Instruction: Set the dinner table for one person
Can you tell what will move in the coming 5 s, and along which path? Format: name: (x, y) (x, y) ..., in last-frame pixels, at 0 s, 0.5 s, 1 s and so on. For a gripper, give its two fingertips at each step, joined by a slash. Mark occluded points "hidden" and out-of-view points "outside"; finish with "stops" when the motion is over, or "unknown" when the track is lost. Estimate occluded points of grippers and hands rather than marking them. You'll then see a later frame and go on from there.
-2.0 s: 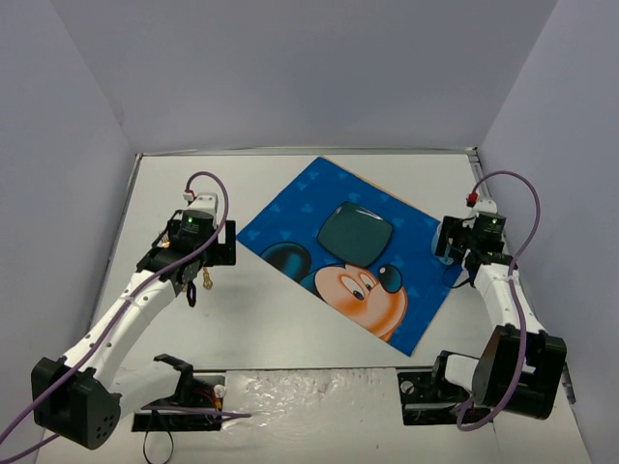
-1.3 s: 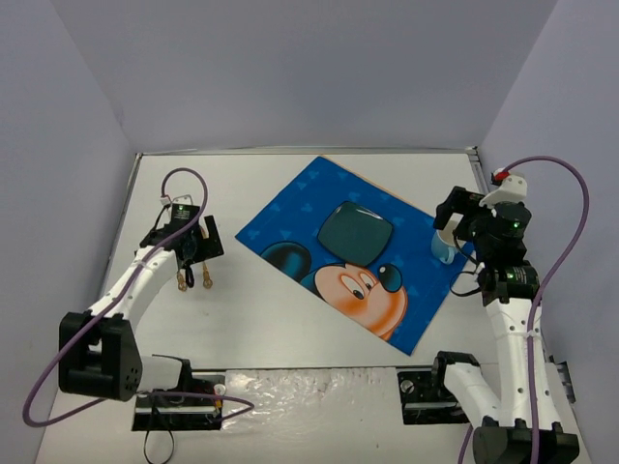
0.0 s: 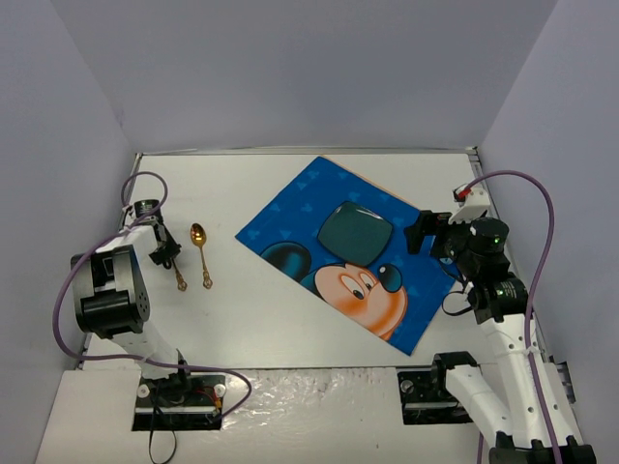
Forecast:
gold fork: (171, 260) (177, 239) (257, 204) (290, 207) (297, 211) stops
robot's left gripper: (168, 259)/(173, 256) (171, 250)/(173, 249) (266, 192)/(268, 192) (291, 206)/(292, 207) (301, 214)/(302, 215) (297, 211)/(306, 216) (272, 193)/(295, 200) (184, 220)/(207, 213) (180, 249)/(198, 239) (199, 256)/(211, 252) (202, 255)/(204, 254)
robot's right gripper: (406, 229)/(442, 226) (406, 231)/(444, 228) (406, 232)/(444, 229) (406, 233)/(443, 231) (405, 235)/(442, 233) (405, 236)/(441, 233) (404, 234)/(440, 230) (396, 236)/(431, 231) stops

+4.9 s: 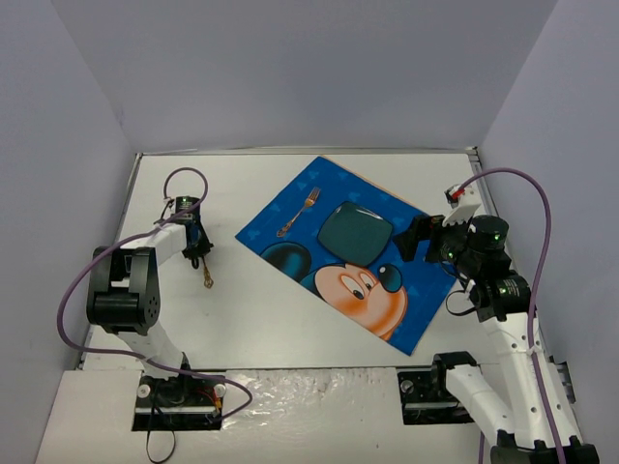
gold spoon: (202, 255) (231, 242) (308, 254) (370, 270) (393, 277) (396, 276) (397, 276) (401, 274) stops
robot's left gripper: (201, 255)/(204, 253) (221, 245)/(223, 245) (298, 243)/(300, 243) (372, 270)/(374, 271) (392, 279)/(393, 280) (396, 279)/(398, 280) (398, 278)/(399, 279) (401, 275)/(403, 276) (402, 277)/(404, 278) (398, 275)/(408, 280) (366, 245)/(390, 256)
robot's right gripper: (394, 237)/(428, 231) (392, 237)/(425, 233) (397, 227)/(431, 224) (423, 229)/(463, 228) (433, 241)/(474, 244) (436, 245)/(476, 249) (438, 246)/(479, 250) (439, 248)/(480, 251) (440, 249)/(481, 251) (441, 250)/(482, 252) (465, 247)/(514, 247)

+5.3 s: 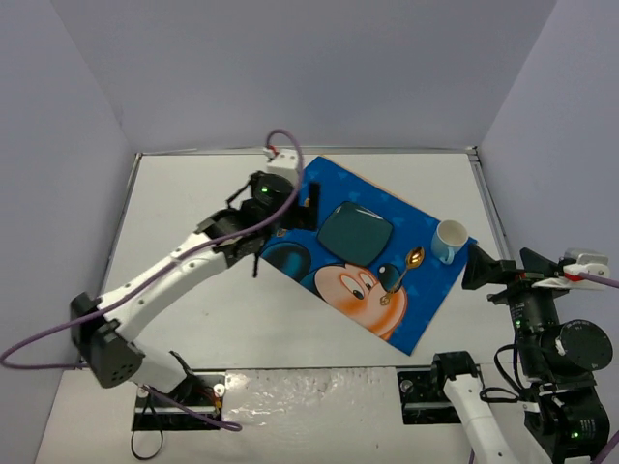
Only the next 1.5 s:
robot's left gripper: (280, 204)/(318, 211) (144, 226)/(189, 218) (123, 246)/(168, 233) (118, 253)/(163, 239)
robot's right gripper: (472, 242)/(523, 246) (479, 243)/(532, 250) (485, 244)/(537, 255) (486, 247)/(538, 259)

